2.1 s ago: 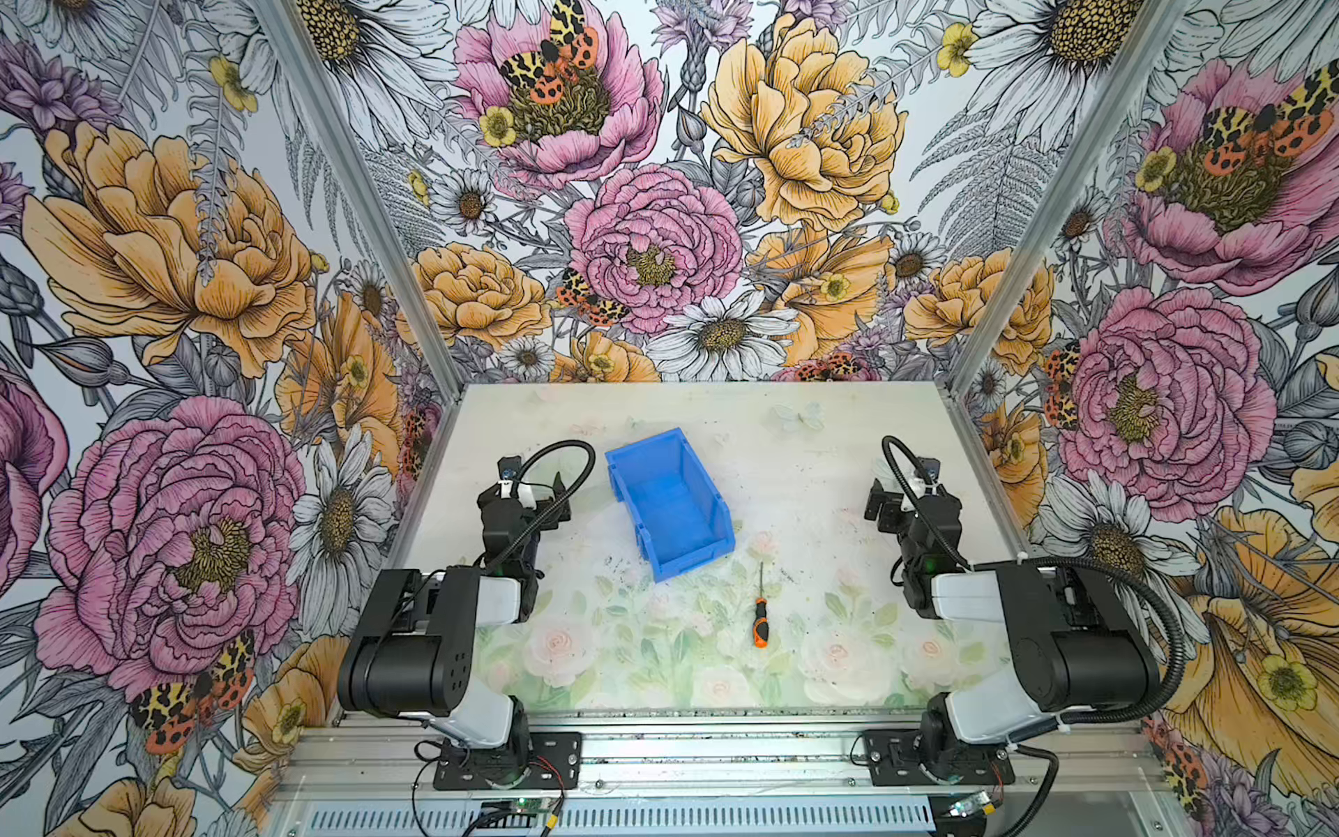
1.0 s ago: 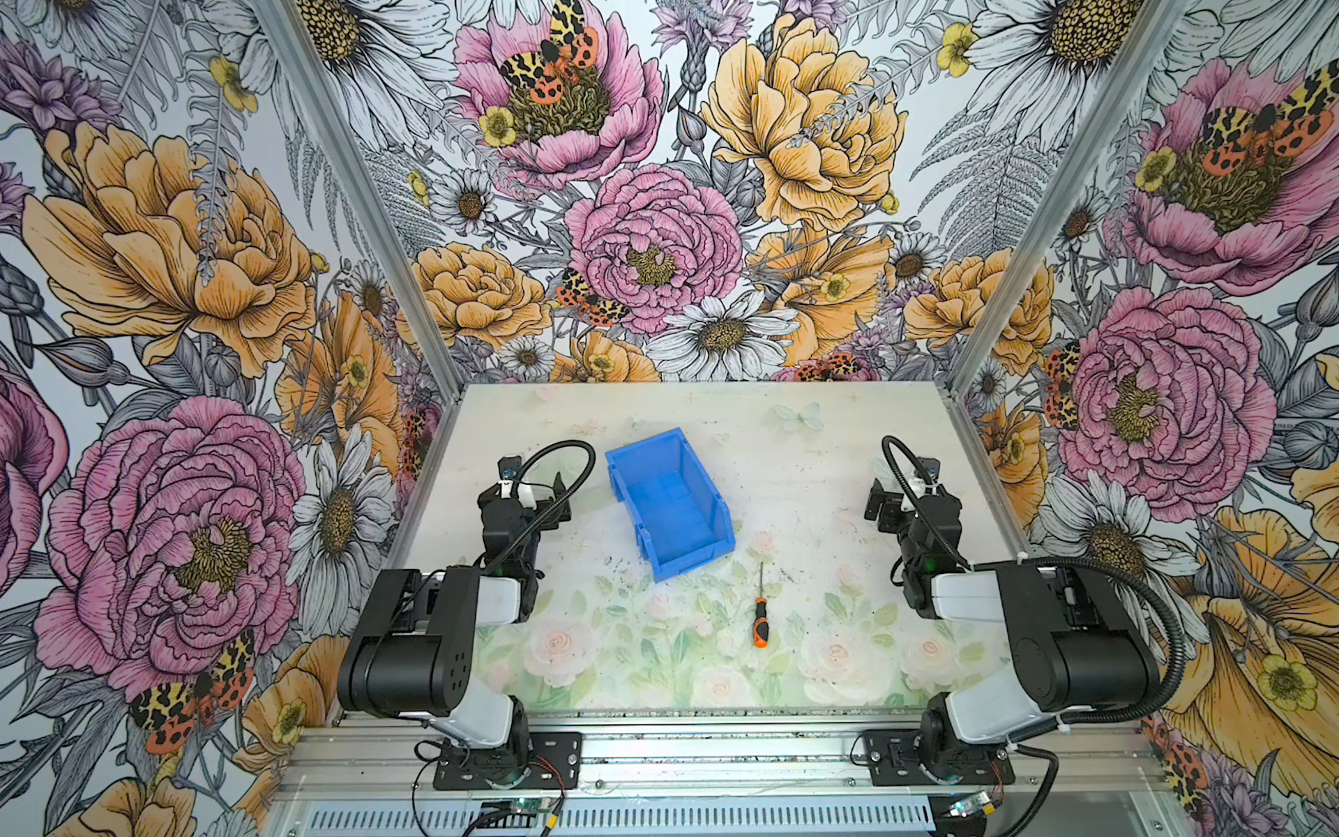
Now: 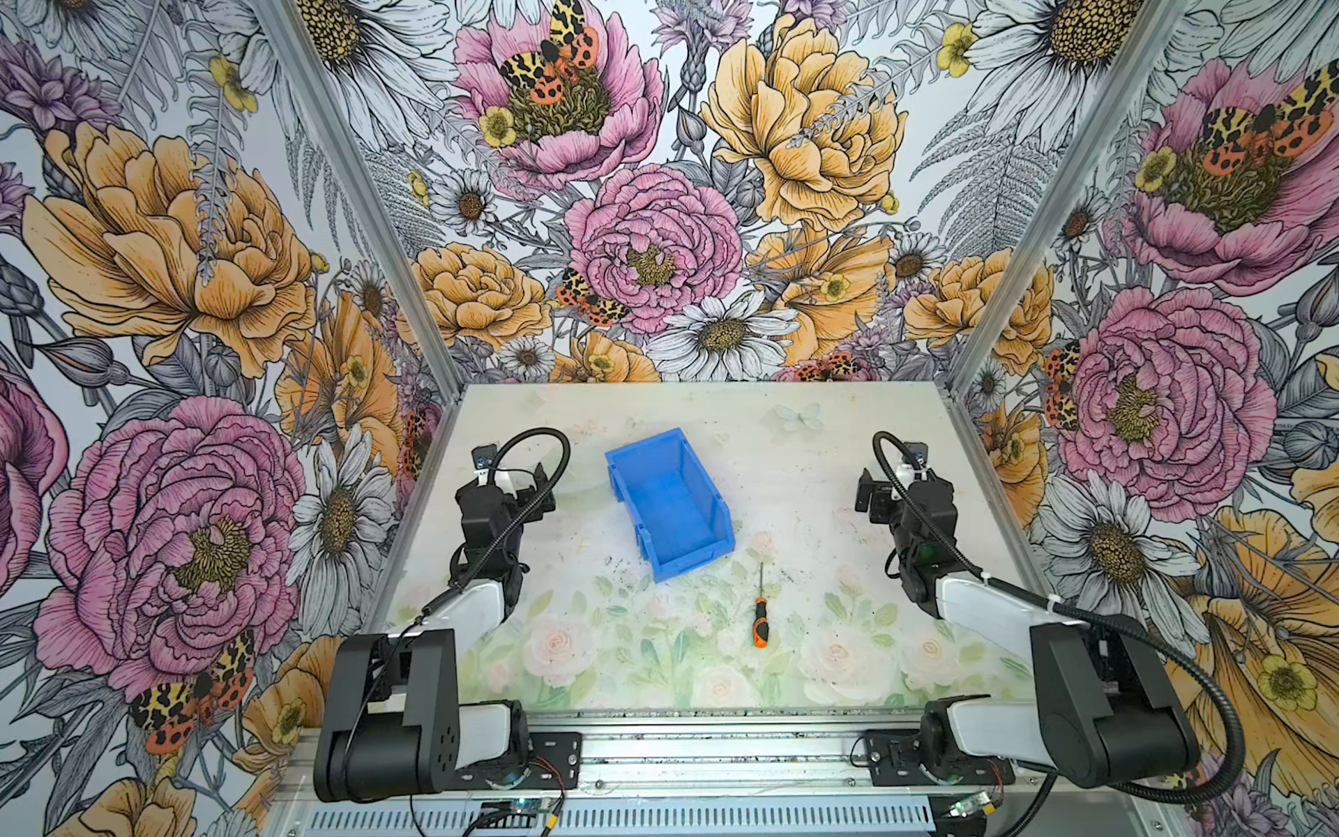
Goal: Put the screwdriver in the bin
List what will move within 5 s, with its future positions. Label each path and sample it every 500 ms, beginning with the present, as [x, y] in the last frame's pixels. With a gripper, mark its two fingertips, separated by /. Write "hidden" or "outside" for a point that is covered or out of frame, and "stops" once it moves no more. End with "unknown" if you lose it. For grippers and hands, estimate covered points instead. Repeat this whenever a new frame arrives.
orange and black screwdriver: [759, 613] [759, 613] [759, 613] [759, 613] [759, 613] [759, 613] hidden hidden [767, 581] [734, 541] [689, 515]
left gripper: [490, 469]/[540, 465] [511, 476]/[557, 479] [527, 476]/[568, 482] [555, 499]/[591, 505] [566, 518]/[596, 524] stops
right gripper: [864, 471]/[914, 469] [873, 473]/[918, 474] [871, 491]/[907, 489] [816, 527]/[847, 520] [760, 583]/[788, 577] [745, 612]/[772, 608] [750, 619]/[770, 617] [760, 617]/[775, 615] [763, 593]/[778, 591] [730, 553]/[744, 550] [684, 527]/[699, 522]

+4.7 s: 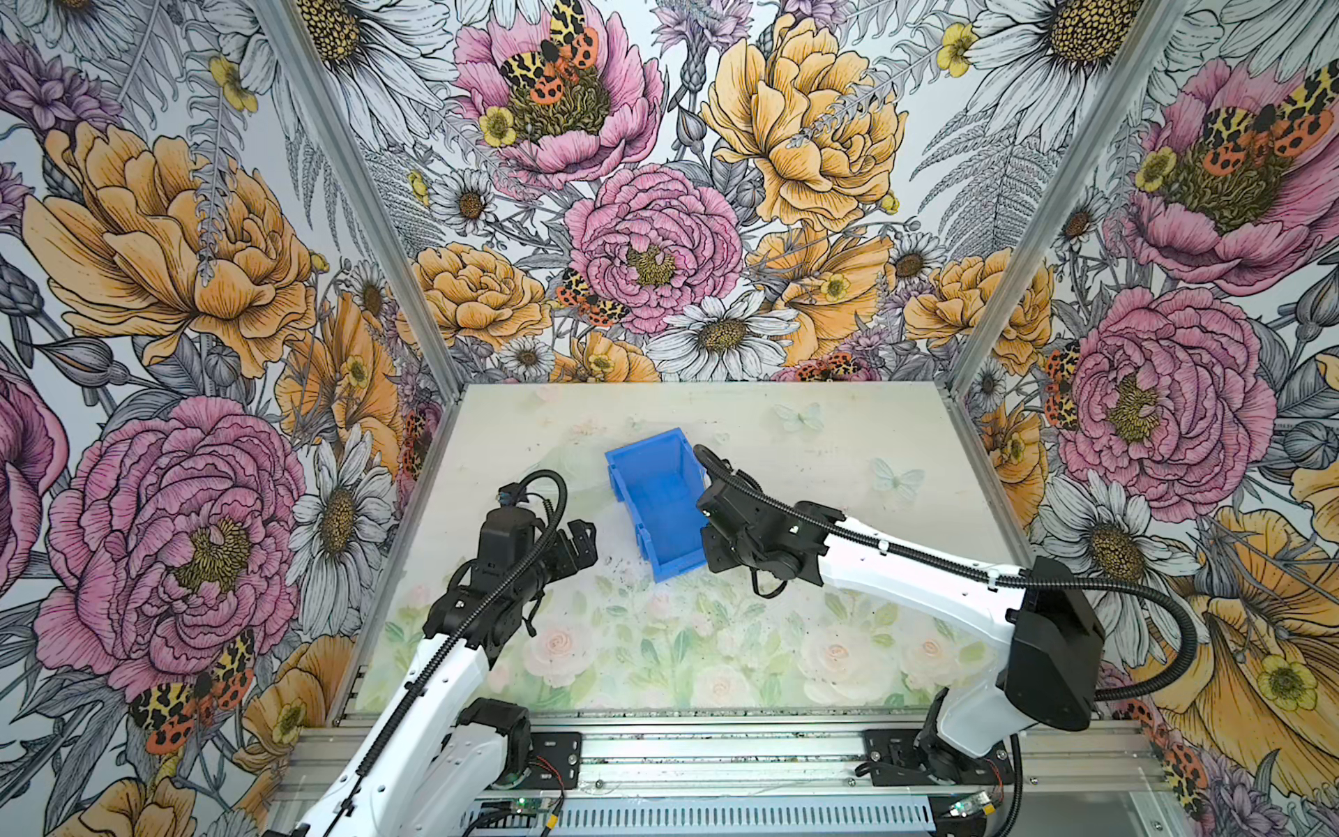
orange and black screwdriver: [707, 525] [674, 506] [673, 511] [669, 521] stops
left gripper: [567, 523]/[594, 527] [573, 525]/[605, 523] [571, 523]/[603, 519] [571, 523]/[603, 519] [571, 523]/[602, 519] [570, 525]/[601, 520] [563, 526]/[593, 524] [538, 524]/[570, 524] [506, 522]/[547, 520] [494, 515]/[541, 512] [495, 497]/[545, 495]
right gripper: [703, 538]/[718, 534] [667, 517]/[682, 513] [667, 522]/[682, 517] [663, 530]/[678, 525] [660, 530]/[685, 524] [674, 509]/[701, 503] [727, 510]/[755, 503] [815, 521]/[847, 517] [866, 524]/[907, 522] [873, 514]/[921, 513] [865, 491]/[915, 491]

